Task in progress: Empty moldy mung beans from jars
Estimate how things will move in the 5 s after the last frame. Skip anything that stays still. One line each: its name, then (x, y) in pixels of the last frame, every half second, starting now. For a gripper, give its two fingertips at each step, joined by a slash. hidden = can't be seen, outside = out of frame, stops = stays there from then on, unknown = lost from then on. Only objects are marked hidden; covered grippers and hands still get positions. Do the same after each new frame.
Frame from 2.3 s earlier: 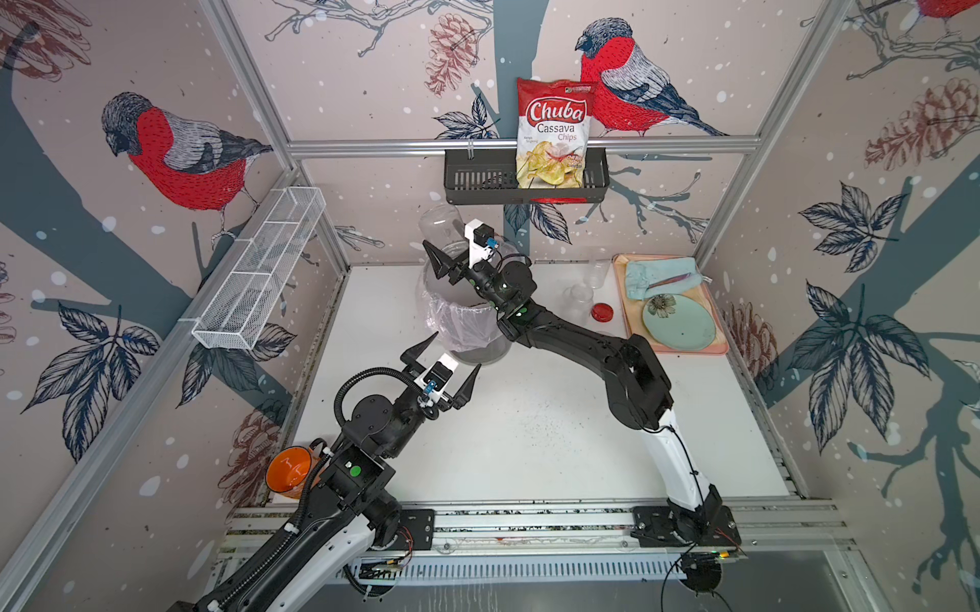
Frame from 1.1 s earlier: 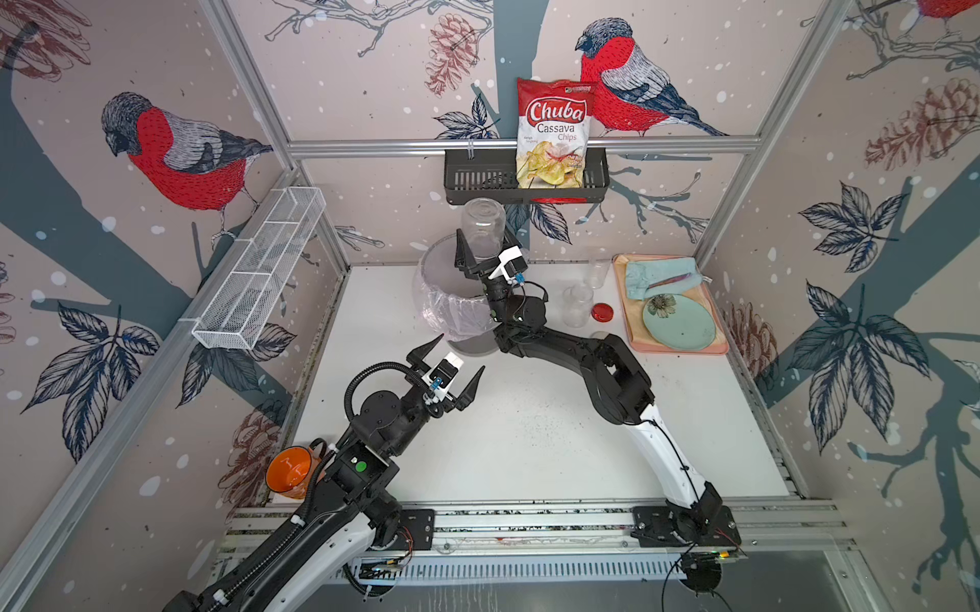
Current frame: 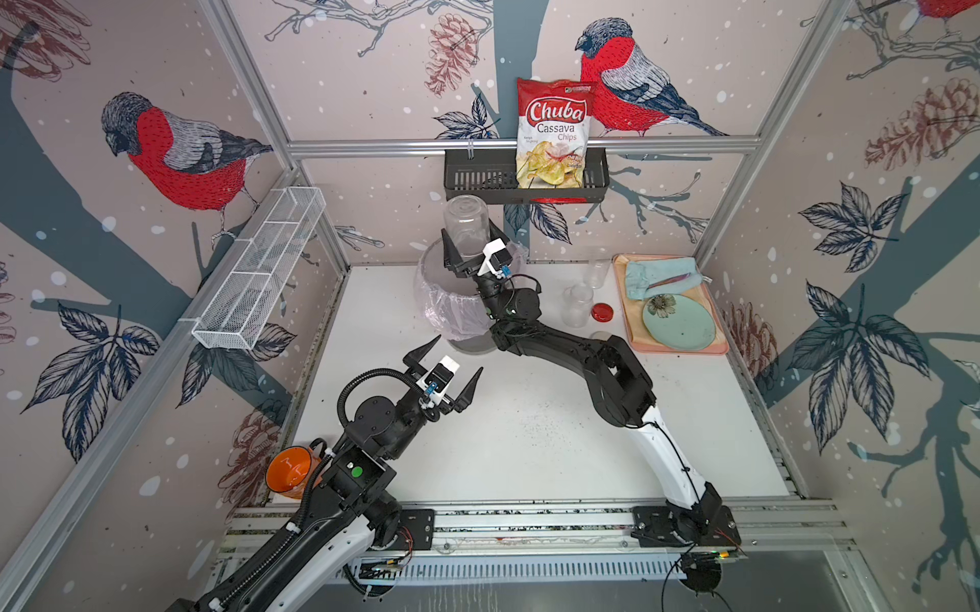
clear glass jar: (467, 226) (469, 227) (473, 223) (479, 207) (491, 174) (500, 174) (528, 174) (558, 169) (593, 227) (599, 319) (588, 363)
robot's right gripper: (445, 229)/(481, 213) (447, 231)/(483, 216) (451, 225)/(488, 211) (459, 210)/(491, 194) (467, 170)/(477, 160) (498, 172)/(485, 175) (526, 175)/(502, 179) (535, 173)/(550, 180) (568, 237)/(603, 242) (575, 331)/(611, 329) (565, 377)/(599, 374)

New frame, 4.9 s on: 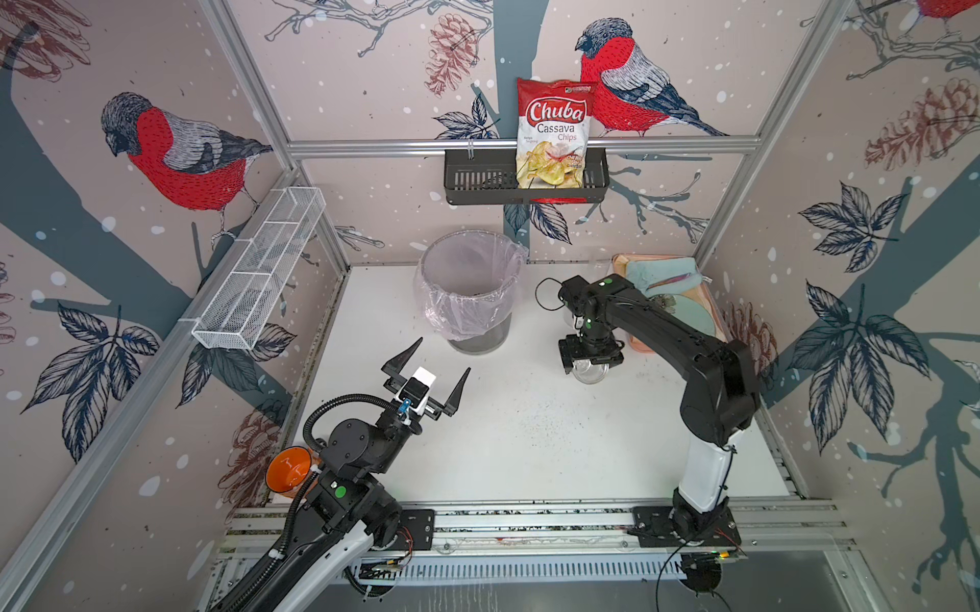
clear glass jar: (590, 361) (583, 372) (582, 368) (576, 358) (570, 349) stops
robot's left gripper: (425, 339)/(468, 368) (428, 341)/(470, 371) (427, 341)/(469, 371) (427, 341)/(469, 371) (428, 342)/(470, 372) (429, 338)/(471, 368) (454, 329)/(492, 353) (419, 351)/(459, 355) (374, 347)/(414, 342) stops
robot's right gripper: (568, 372)/(602, 369) (563, 386)/(596, 383) (563, 382)/(596, 382) (556, 368)/(593, 368) (553, 357)/(590, 355) (555, 336)/(592, 334) (620, 302)/(666, 312) (674, 339)/(716, 356) (668, 346)/(706, 362) (663, 337)/(702, 352) (663, 337)/(701, 351)

